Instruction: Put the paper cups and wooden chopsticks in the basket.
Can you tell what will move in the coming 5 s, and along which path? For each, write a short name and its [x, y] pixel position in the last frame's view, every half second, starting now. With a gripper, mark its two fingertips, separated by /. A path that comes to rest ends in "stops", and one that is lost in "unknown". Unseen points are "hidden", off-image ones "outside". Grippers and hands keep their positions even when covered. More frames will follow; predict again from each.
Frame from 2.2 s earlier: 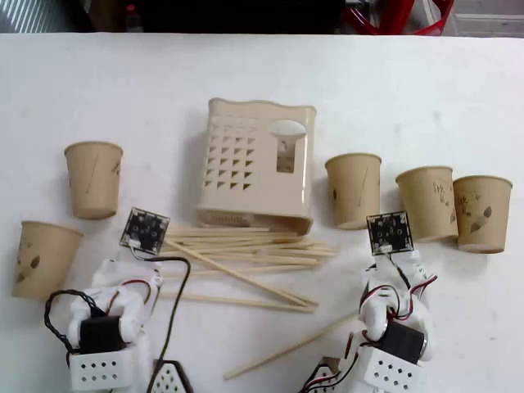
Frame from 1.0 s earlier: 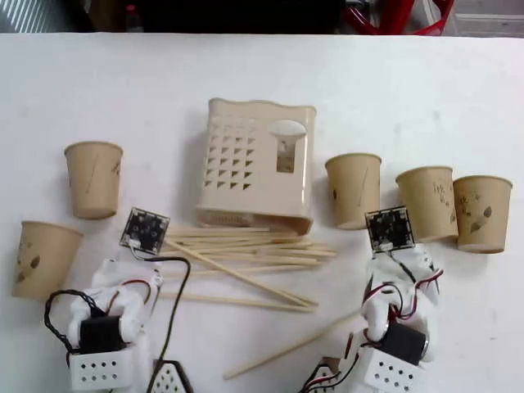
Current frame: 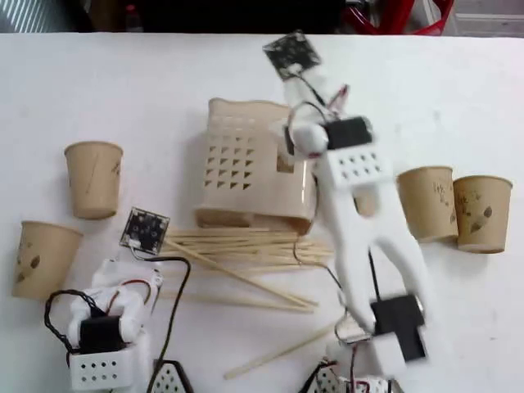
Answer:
beige plastic basket: [256, 166] [256, 166] [257, 179] [255, 149] [255, 122] [260, 121] [264, 121] [261, 124] [257, 129] [250, 130] [240, 128]
brown paper cup: [355, 190] [355, 190] [356, 189] [369, 187] [376, 186] stops
left gripper: [131, 269]/[139, 270] [131, 269]/[139, 270] [131, 269]/[139, 270] [131, 269]/[139, 270] [122, 253]/[135, 255] [106, 228]/[127, 229] [91, 203]/[119, 203] [117, 180]/[163, 197] [153, 157]/[220, 197] [167, 149]/[234, 187] [165, 151]/[220, 172]
right gripper: [285, 123]/[324, 106] [291, 139]/[325, 127] [297, 149]/[316, 143] [305, 117]/[314, 115] [312, 90]/[322, 90] [320, 83]/[329, 82] [328, 75]/[337, 74] [325, 73]/[335, 72] [320, 72]/[330, 70] [310, 82]/[320, 79] [297, 98]/[307, 96]

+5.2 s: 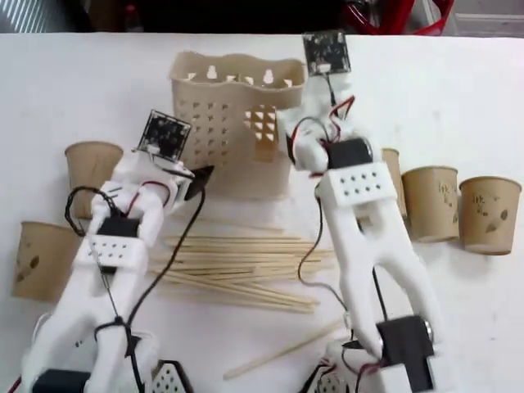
beige plastic basket: [237, 127] [235, 137] [234, 147] [240, 149] [245, 151] [250, 153] stops
brown paper cup: [490, 214] [490, 214] [490, 214] [490, 214] [490, 214] [490, 214] [490, 214] [490, 214] [491, 215] [501, 225] [515, 242]
left gripper: [164, 151]/[215, 166] [163, 159]/[211, 174] [162, 166]/[208, 183] stops
right gripper: [292, 105]/[301, 102] [286, 129]/[296, 126] [280, 154]/[291, 150] [284, 171]/[312, 155] [288, 188]/[333, 160] [313, 206]/[376, 174] [416, 198]/[473, 200] [469, 187]/[498, 181] [484, 190]/[496, 174] [500, 201]/[508, 190] outside

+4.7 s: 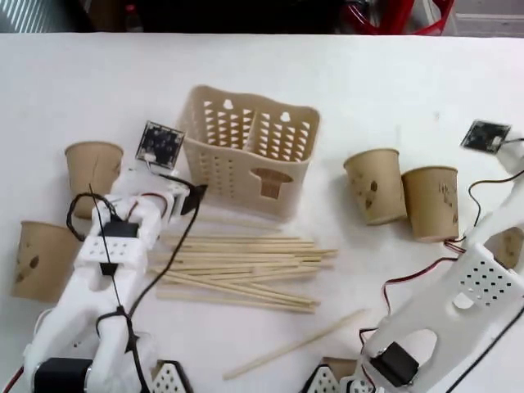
brown paper cup: [508, 232] [519, 249] [522, 255] [522, 255] [522, 255] [522, 259] [522, 259] [522, 259] [522, 260] hidden hidden

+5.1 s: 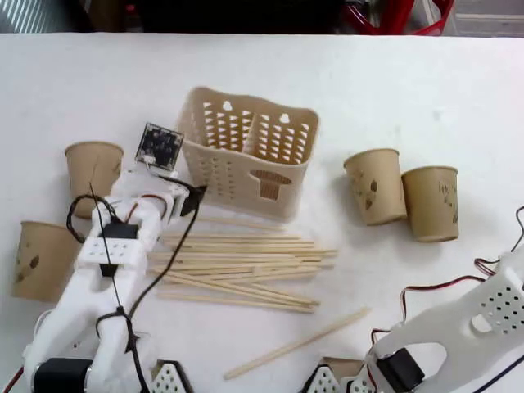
brown paper cup: hidden hidden hidden hidden [522, 175] hidden hidden hidden [490, 80] [459, 60] [446, 52]
right gripper: outside outside outside outside outside [488, 151]/[521, 164] [485, 147]/[516, 156] [495, 152]/[519, 158] [476, 156]/[509, 156] [448, 115]/[483, 117] [433, 124]/[468, 122]

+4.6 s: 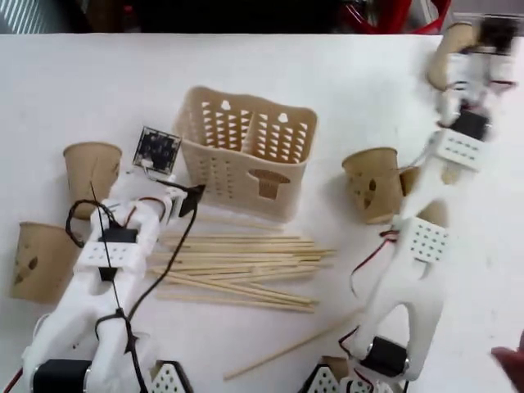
brown paper cup: [453, 56] [444, 51] [439, 48] stops
brown paper cup: [430, 202] [430, 202] [430, 202] [430, 202] [429, 202] [429, 202] [430, 202] [433, 193] [444, 173] [376, 121] [300, 74]
brown paper cup: [374, 185] [374, 185] [374, 185] [374, 185] [373, 185] [371, 186] [371, 186] [366, 186] [355, 186] [350, 186] [346, 187]
right gripper: [442, 106]/[478, 110] [431, 128]/[466, 126] [428, 154]/[462, 148] [434, 172]/[467, 169] [430, 169]/[466, 175] [433, 164]/[469, 181] [432, 162]/[464, 188] [432, 165]/[456, 186] [459, 163]/[470, 171] [402, 118]/[412, 119] [333, 76]/[345, 73]

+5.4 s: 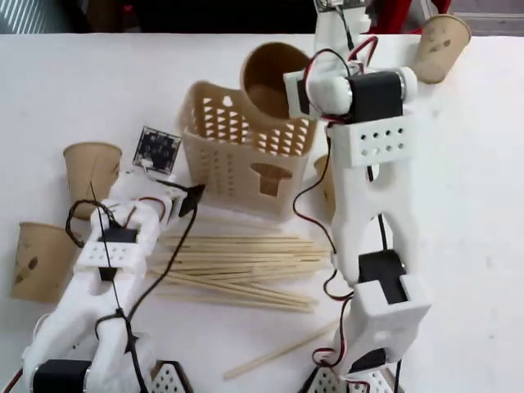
brown paper cup: [277, 84] [297, 93] [302, 124] [297, 133] [285, 135] [278, 138] stops
right gripper: [305, 87]/[315, 84] [325, 91]/[335, 89] [329, 116]/[340, 114] [325, 124]/[340, 121] [309, 118]/[349, 110] [349, 118]/[395, 116] [353, 130]/[393, 141] [351, 137]/[391, 146] [371, 150]/[413, 152] [365, 187]/[407, 182] [341, 225]/[383, 213]

